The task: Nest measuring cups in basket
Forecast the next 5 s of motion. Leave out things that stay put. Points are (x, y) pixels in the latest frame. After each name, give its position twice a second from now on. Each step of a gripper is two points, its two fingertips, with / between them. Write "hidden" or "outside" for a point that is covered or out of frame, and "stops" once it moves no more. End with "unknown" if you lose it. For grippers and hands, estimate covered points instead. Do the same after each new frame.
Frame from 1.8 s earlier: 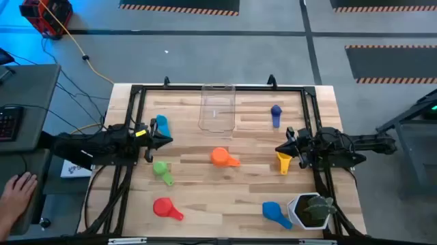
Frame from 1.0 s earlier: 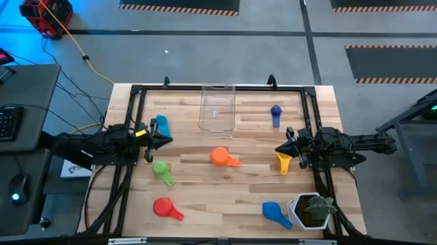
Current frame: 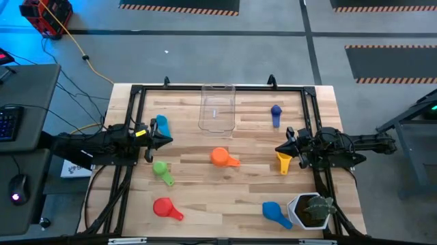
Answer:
robot's right gripper: (275, 150)/(275, 150) (275, 150)/(275, 150) (275, 150)/(275, 150) (275, 150)/(275, 150) (297, 106)/(297, 106) (290, 99)/(290, 99) (285, 155)/(294, 154) (286, 155)/(296, 158) (284, 156)/(294, 158) (263, 157)/(270, 155) (240, 165)/(249, 166)

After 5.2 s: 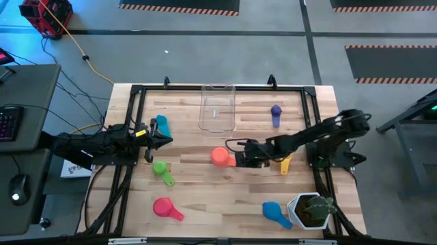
orange measuring cup: (223, 157) (223, 157) (223, 157) (222, 159) (222, 160) (224, 151) (221, 149) (217, 152) (225, 150) (230, 150) (230, 151)
robot's right gripper: (236, 166)/(244, 167) (232, 165)/(240, 166) (235, 161)/(238, 162) (236, 166)/(237, 166) (238, 160)/(238, 160) (242, 138)/(242, 138) (230, 143)/(230, 143) (226, 144)/(226, 143) (229, 157)/(228, 151) (241, 154)/(243, 149) (233, 149)/(235, 145)

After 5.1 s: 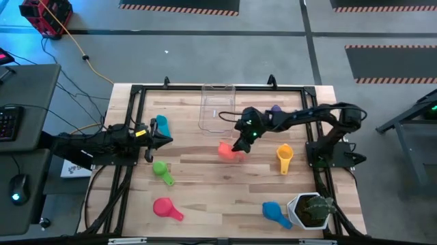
orange measuring cup: (229, 152) (230, 152) (235, 152) (241, 153) (244, 153) (241, 154) stops
robot's left gripper: (173, 140)/(173, 140) (173, 140)/(173, 140) (173, 140)/(173, 140) (173, 140)/(173, 140) (173, 140)/(173, 140) (173, 140)/(173, 140) (173, 140)/(173, 140) (173, 139)/(173, 139) (164, 126)/(164, 126) (180, 151)/(174, 159) (185, 194)/(180, 205)
robot's right gripper: (232, 150)/(233, 146) (227, 152)/(228, 148) (232, 158)/(233, 158) (246, 155)/(246, 155) (239, 158)/(239, 158) (240, 164)/(240, 158) (245, 158)/(246, 149) (242, 161)/(244, 157) (238, 146)/(240, 144) (238, 144)/(240, 142) (240, 154)/(240, 150)

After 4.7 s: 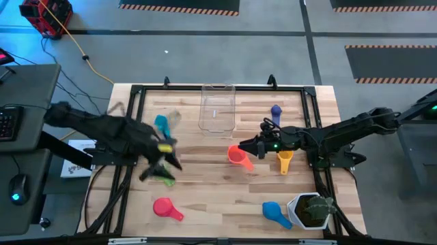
large blue measuring cup: (275, 214) (275, 214) (275, 214) (275, 214) (272, 212) (251, 203) (234, 198) (228, 196) stops
robot's left gripper: (181, 173)/(175, 182) (186, 199)/(182, 210) (191, 190)/(188, 200) (193, 171)/(192, 182) (194, 169)/(193, 181) (194, 169)/(192, 181) (192, 169)/(191, 180) (189, 169)/(187, 181) (184, 193)/(180, 203) (186, 211)/(178, 219) (187, 211)/(179, 219)
robot's right gripper: (239, 147)/(240, 144) (241, 159)/(241, 155) (258, 194)/(259, 188) (275, 205)/(275, 205) (271, 211)/(271, 211) (249, 200)/(249, 200) (224, 189)/(224, 189) (250, 177)/(250, 177) (250, 175)/(250, 175) stops

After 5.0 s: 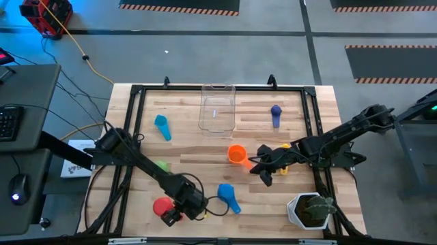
red measuring cup: (166, 208) (164, 209) (163, 211) (167, 207) (195, 181) (221, 172) (228, 168) (233, 164) (244, 158) (240, 156) (234, 157)
robot's left gripper: (187, 211)/(179, 219) (184, 215)/(178, 221) (180, 218)/(177, 221) (182, 214)/(182, 214) (214, 173)/(214, 173) (232, 157)/(232, 157) (238, 148)/(238, 148) (239, 142)/(239, 143) (227, 129)/(225, 139) (201, 114)/(198, 125) (198, 113)/(195, 124)
robot's right gripper: (250, 172)/(250, 172) (250, 170)/(250, 170) (250, 170)/(250, 170) (249, 169)/(249, 169) (249, 171)/(249, 171) (246, 170)/(246, 169) (240, 175)/(234, 167) (238, 175)/(236, 172) (245, 171)/(245, 171) (248, 164)/(248, 164) (243, 158)/(243, 158)

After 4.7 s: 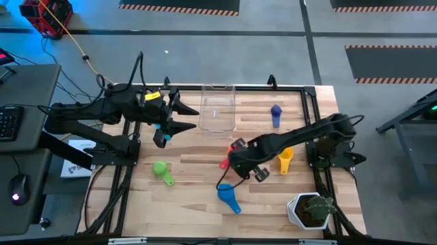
robot's left gripper: (200, 113)/(197, 124) (198, 113)/(195, 124) (199, 113)/(196, 124) (199, 112)/(196, 123) (199, 112)/(196, 123) (198, 115)/(195, 126) (210, 147)/(210, 149) (220, 168)/(220, 168) (225, 166)/(225, 166) (233, 169)/(233, 169) (234, 168)/(234, 168)
robot's right gripper: (244, 163)/(244, 163) (243, 154)/(243, 154) (244, 155)/(244, 155) (244, 156)/(244, 156) (246, 158)/(242, 156) (251, 156)/(247, 153) (255, 160)/(255, 159) (253, 159)/(253, 159) (251, 162)/(251, 162) (248, 168)/(248, 168) (243, 168)/(243, 168)

